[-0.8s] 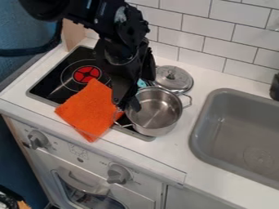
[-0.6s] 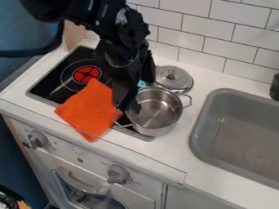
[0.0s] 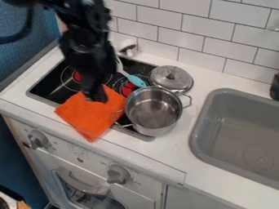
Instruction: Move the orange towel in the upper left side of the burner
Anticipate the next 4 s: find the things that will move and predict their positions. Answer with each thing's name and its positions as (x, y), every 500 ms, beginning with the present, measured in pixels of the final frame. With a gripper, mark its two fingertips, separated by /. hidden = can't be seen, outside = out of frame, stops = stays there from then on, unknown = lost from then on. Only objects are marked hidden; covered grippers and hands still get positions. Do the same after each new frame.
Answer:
orange towel: (91, 110) (91, 108) (90, 103) (90, 98) (87, 87) (83, 74) (80, 62) stops
black robot gripper: (91, 100)/(105, 102) (82, 109)/(92, 108) (83, 109)/(90, 106) (84, 109)/(87, 104) (81, 97)/(84, 92) (79, 83)/(81, 78) (76, 68)/(78, 64) (75, 67)/(78, 62) (71, 64)/(75, 59)

